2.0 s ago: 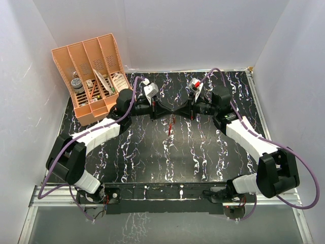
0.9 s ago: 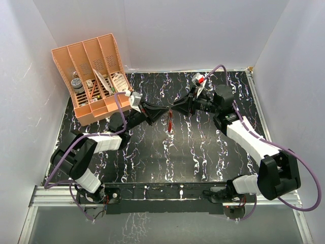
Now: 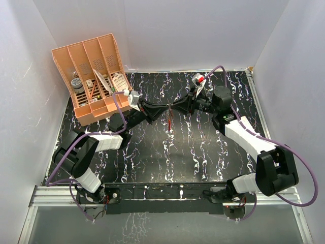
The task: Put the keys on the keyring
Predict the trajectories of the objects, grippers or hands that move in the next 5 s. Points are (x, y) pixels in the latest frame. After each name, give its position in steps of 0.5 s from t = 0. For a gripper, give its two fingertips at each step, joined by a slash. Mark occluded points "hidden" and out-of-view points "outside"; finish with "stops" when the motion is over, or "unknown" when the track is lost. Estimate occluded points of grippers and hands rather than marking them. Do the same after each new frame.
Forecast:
small red key: (171, 112) (171, 109) (173, 111) (172, 113) (174, 117) (173, 116) (173, 115) (174, 116) stops
robot's left gripper: (168, 106)/(169, 106) (169, 103)/(169, 104) (171, 101)/(172, 102) (172, 105)/(172, 106) (172, 109)/(173, 109) (171, 106)/(171, 106) (172, 105)/(172, 106) (173, 106)/(173, 107) stops

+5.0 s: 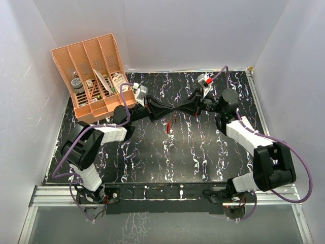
metal keyring with red handle: (170, 122) (170, 121) (170, 121) (169, 119) (170, 115) (168, 116) stops
small red key: (175, 117) (176, 117) (175, 116) (173, 115) (171, 109) (171, 110) (172, 112) stops
robot's left gripper: (174, 108)/(174, 109) (174, 108)/(174, 109) (174, 107)/(174, 107) (173, 105)/(173, 106) (171, 101)/(172, 101) (170, 102)/(170, 102) (171, 104)/(171, 104) stops

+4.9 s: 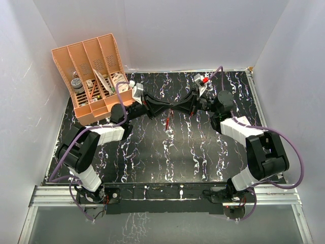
small red key: (172, 113) (173, 117) (173, 120) (173, 120) (173, 120) (173, 120) (173, 120) (174, 119) (174, 118) (172, 114) (171, 111)
robot's left gripper: (172, 104)/(172, 105) (174, 107)/(174, 108) (173, 110)/(173, 111) (173, 110)/(173, 111) (173, 111)/(173, 112) (173, 113)/(173, 113) (173, 112)/(174, 112) (173, 111)/(173, 111) (173, 109)/(174, 109) (171, 106)/(171, 106) (168, 100)/(169, 101)
robot's right gripper: (171, 107)/(171, 107) (171, 112)/(171, 111) (172, 114)/(172, 114) (172, 114)/(172, 114) (172, 114)/(172, 114) (172, 114)/(172, 114) (172, 114)/(172, 114) (171, 113)/(172, 112) (171, 111)/(172, 109) (171, 110)/(172, 108) (174, 105)/(174, 103)

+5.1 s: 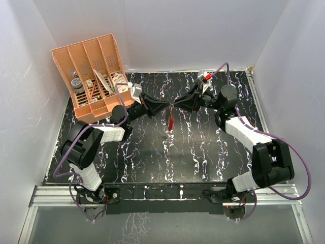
metal keyring with red handle: (169, 118) (170, 115) (170, 113) (171, 112) (173, 114) (169, 109) (167, 108) (169, 113) (171, 118) (171, 116) (171, 114)
small red key: (171, 111) (172, 108) (172, 106) (173, 103) (176, 103) (174, 103) (173, 104) (173, 107) stops
robot's left gripper: (169, 102)/(169, 103) (169, 101)/(169, 102) (169, 95)/(170, 96) (170, 95)/(171, 96) (172, 94)/(173, 94) (173, 94)/(173, 95) (170, 95)/(171, 96) (171, 98)/(172, 98) (172, 103)/(172, 104) (173, 101)/(173, 102) (173, 101)/(174, 101)
robot's right gripper: (174, 104)/(175, 101) (174, 100)/(175, 98) (175, 94)/(177, 93) (170, 93)/(172, 91) (167, 94)/(169, 93) (169, 92)/(173, 91) (177, 88)/(181, 86) (179, 101)/(181, 98) (178, 102)/(180, 99) (179, 103)/(181, 99) (179, 104)/(181, 101)

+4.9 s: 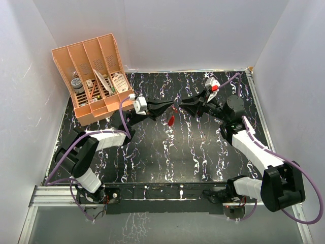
metal keyring with red handle: (170, 114) (175, 112) (174, 111) (174, 105) (173, 106) (174, 107) (174, 108) (174, 112) (173, 113) (173, 117) (174, 119)
small red key: (174, 109) (176, 103) (177, 102) (177, 100) (178, 101) (178, 102) (178, 104) (178, 107) (179, 110) (178, 113) (178, 113)
robot's left gripper: (173, 101)/(174, 102) (175, 94)/(176, 95) (176, 92)/(176, 93) (177, 90)/(177, 91) (178, 92)/(178, 92) (179, 91)/(179, 92) (178, 92)/(179, 95) (173, 96)/(174, 100) (174, 103)/(175, 107) (177, 101)/(178, 104) (178, 105)/(178, 107)
robot's right gripper: (179, 104)/(181, 101) (177, 101)/(179, 97) (179, 94)/(181, 90) (177, 96)/(178, 93) (177, 95)/(178, 94) (178, 94)/(178, 94) (178, 96)/(178, 96) (179, 100)/(179, 100) (180, 103)/(180, 103) (178, 106)/(178, 106) (178, 106)/(178, 106)

